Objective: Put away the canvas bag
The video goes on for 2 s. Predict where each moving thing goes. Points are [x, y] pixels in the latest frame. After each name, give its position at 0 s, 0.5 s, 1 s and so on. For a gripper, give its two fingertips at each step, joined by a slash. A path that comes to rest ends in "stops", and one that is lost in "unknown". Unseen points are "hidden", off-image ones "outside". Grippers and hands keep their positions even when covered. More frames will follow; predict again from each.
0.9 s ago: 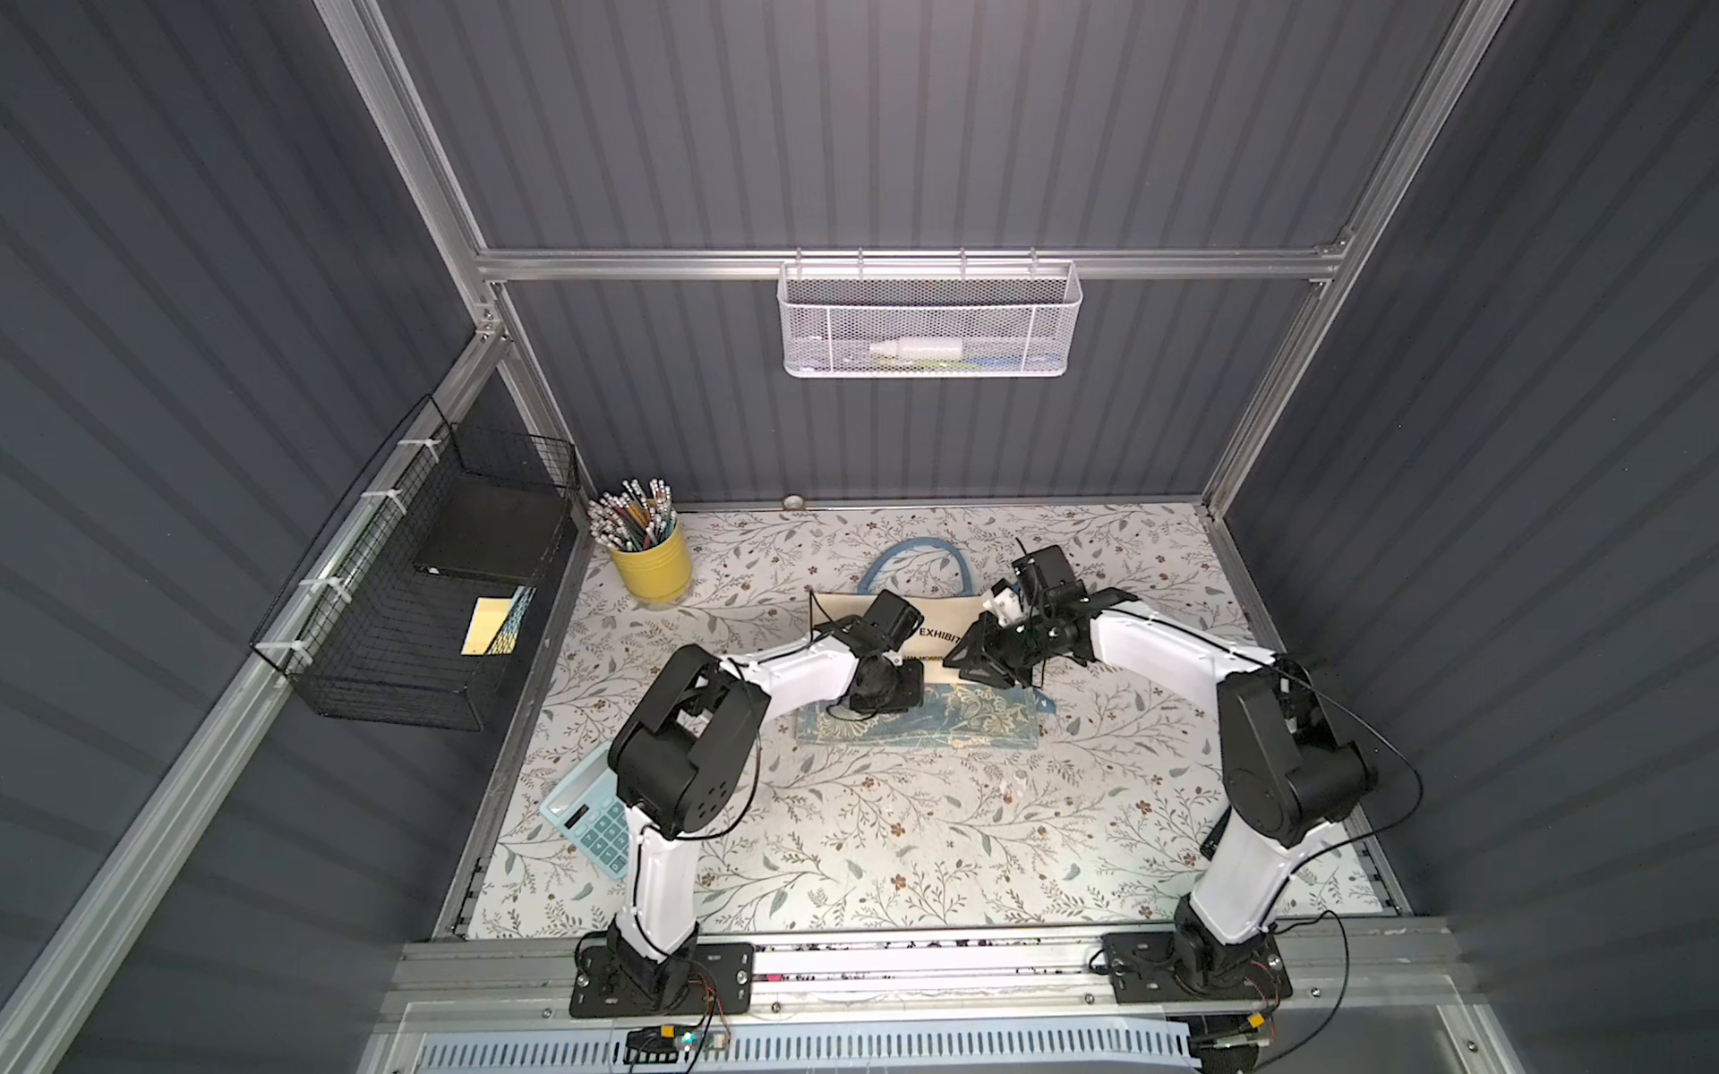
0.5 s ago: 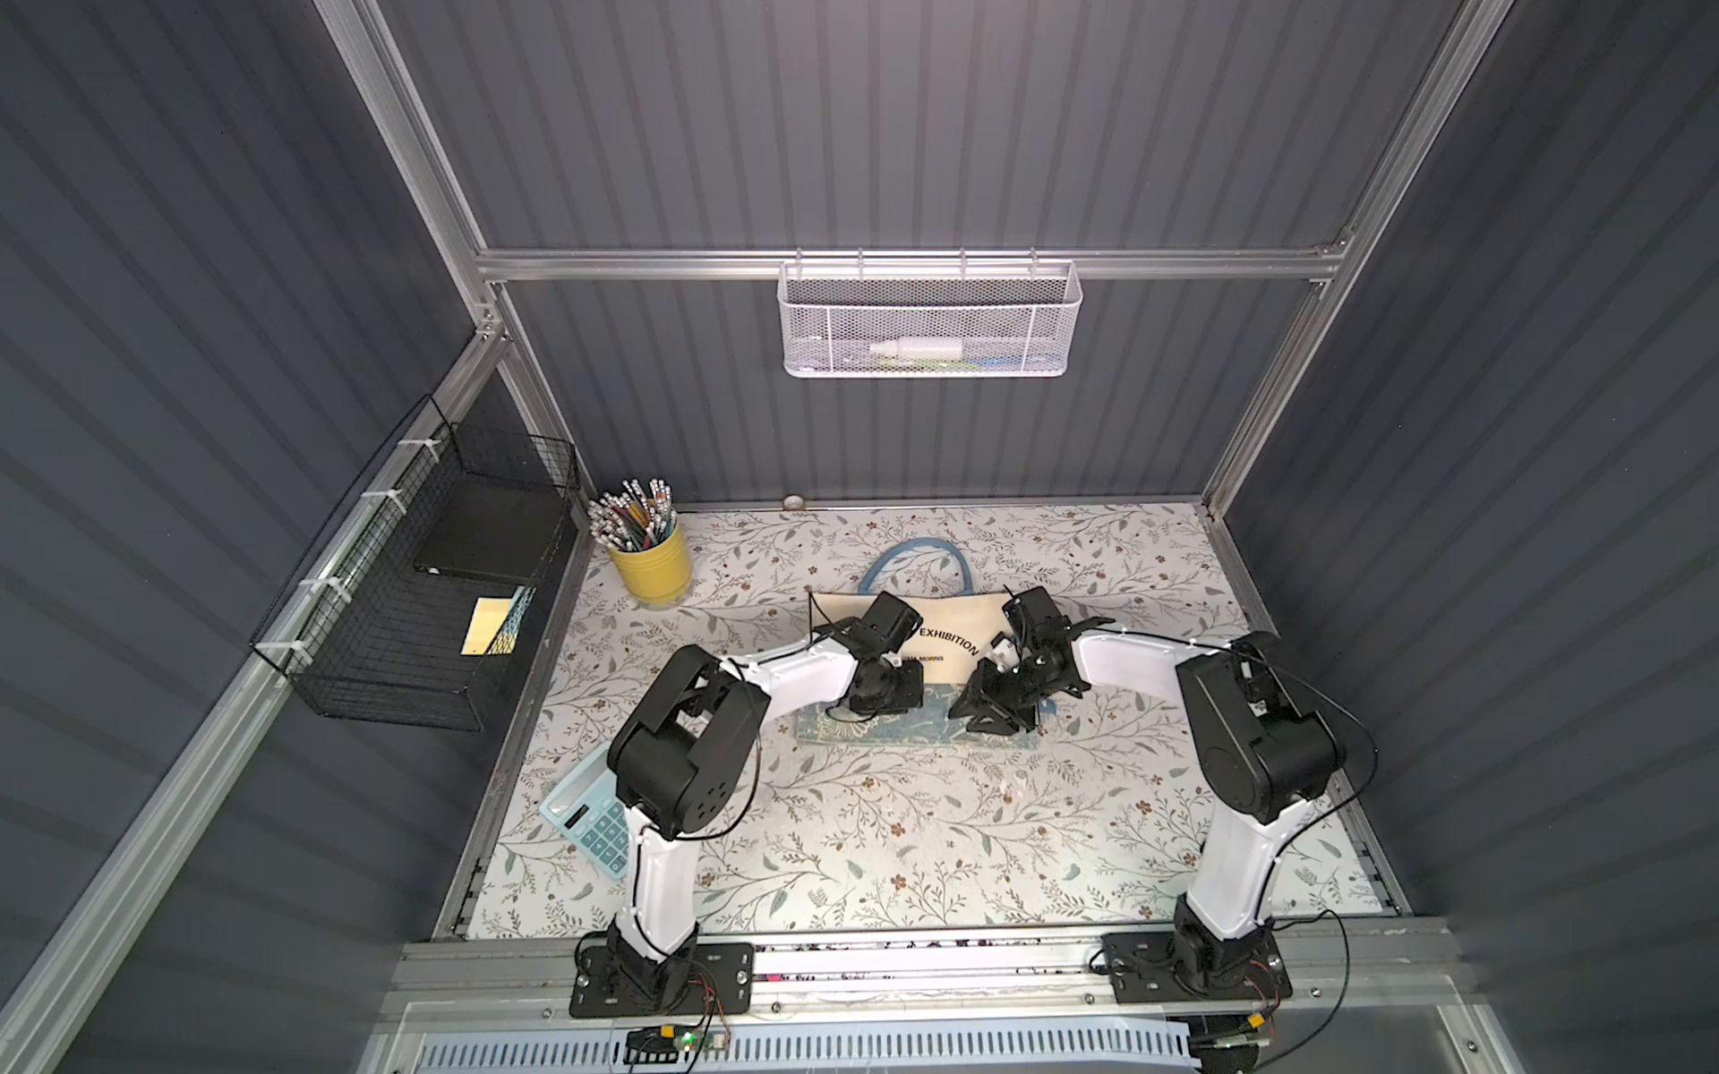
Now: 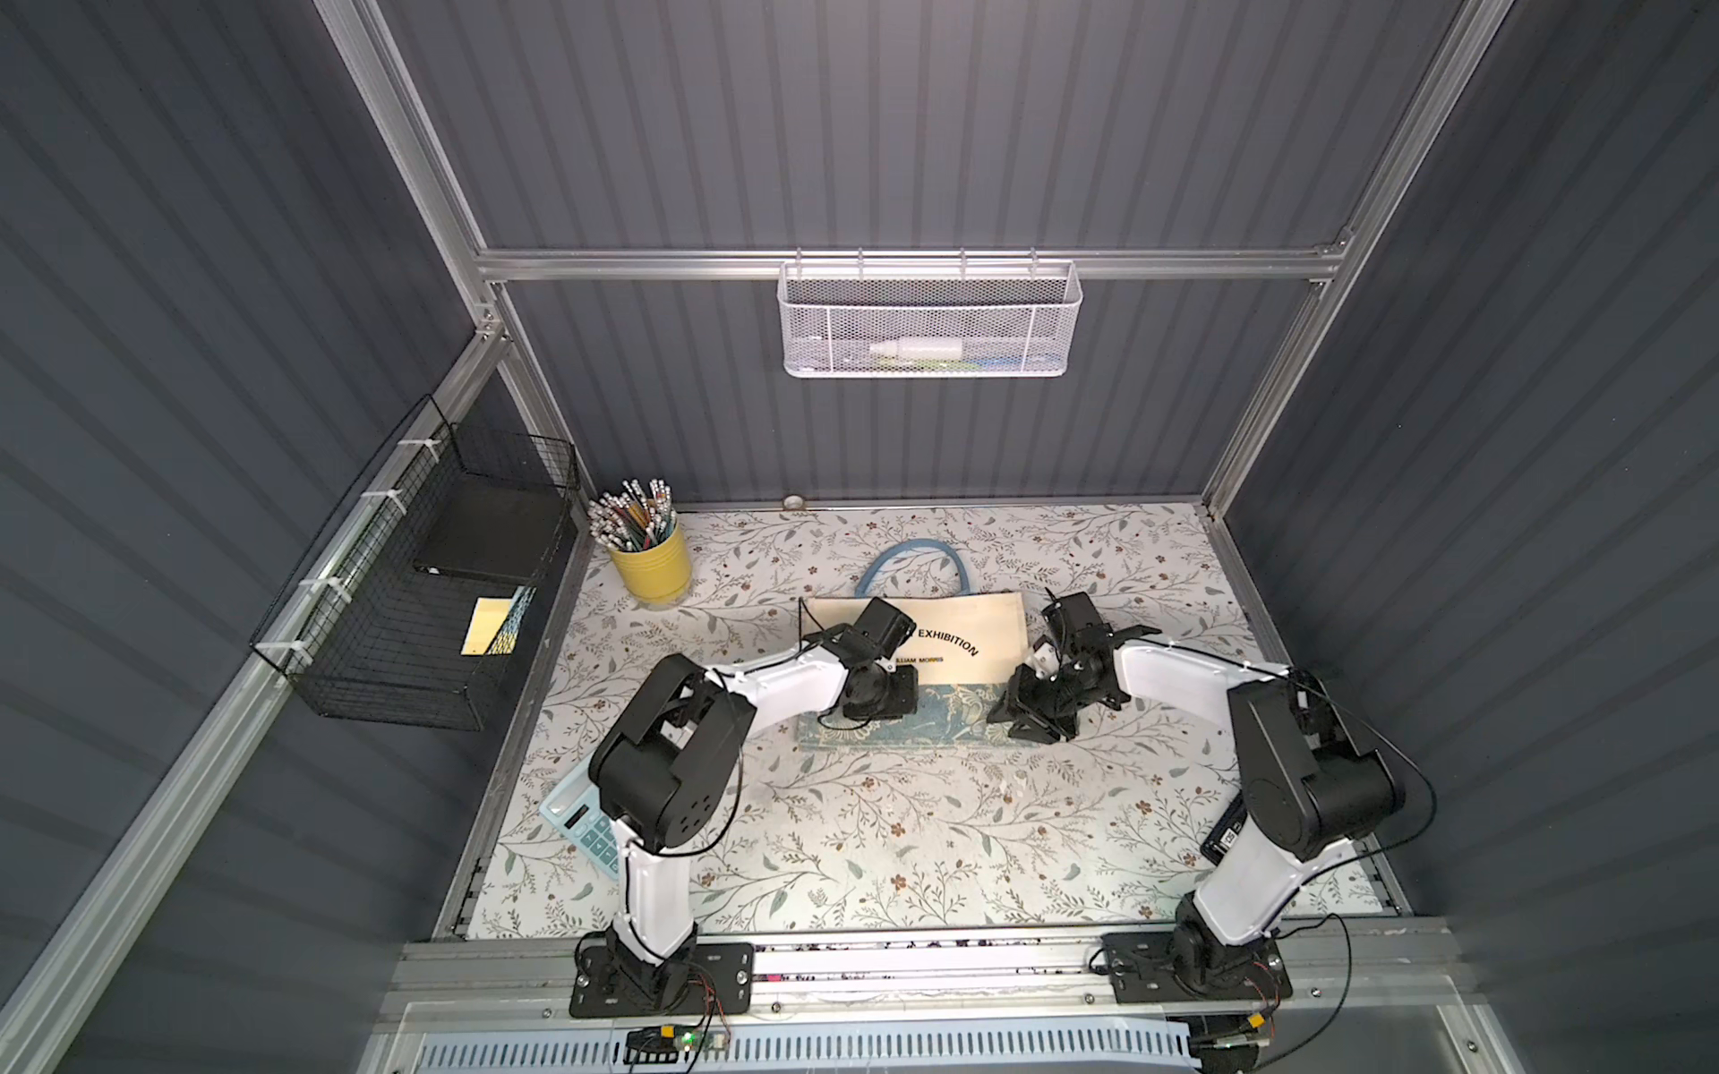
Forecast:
robot's left gripper: [903, 705]/[905, 704] [861, 577]/[927, 576] [618, 674]/[675, 637] [619, 729]/[680, 699] [673, 670]/[737, 664]
robot's right gripper: [988, 720]/[1008, 733] [1059, 546]/[1111, 570] [1142, 641]/[1207, 661] [1132, 639]/[1194, 651] [1127, 636]/[1189, 646]

